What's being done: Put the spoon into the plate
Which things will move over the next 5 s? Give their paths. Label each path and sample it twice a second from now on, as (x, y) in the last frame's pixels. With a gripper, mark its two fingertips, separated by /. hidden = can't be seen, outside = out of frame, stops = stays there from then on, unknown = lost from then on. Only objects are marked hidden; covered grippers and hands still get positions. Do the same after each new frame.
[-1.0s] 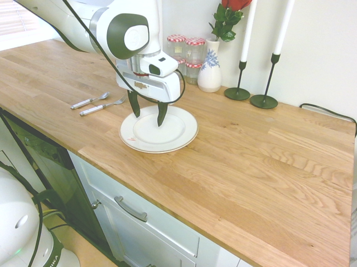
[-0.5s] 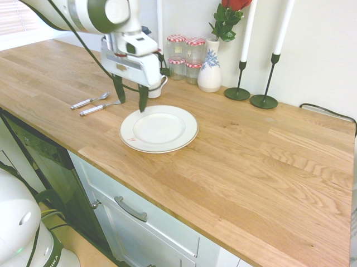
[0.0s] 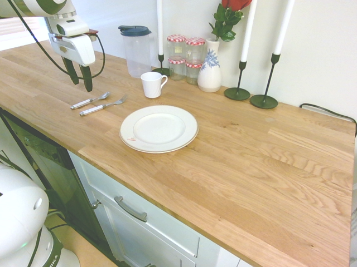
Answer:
metal spoon with white handle: (90, 101) (90, 101) (90, 101) (90, 101) (90, 100) (90, 99) (112, 96) (140, 93) (156, 98) (156, 115) (154, 118)
gripper: (90, 88)/(78, 81) (80, 99)/(71, 91) (83, 104)/(74, 97) (85, 105)/(76, 98) (81, 105)/(76, 101) (80, 103)/(79, 102) (76, 78)/(75, 78) (116, 77)/(115, 77) (153, 106)/(152, 105) (148, 123)/(147, 123) (146, 129)/(145, 128)

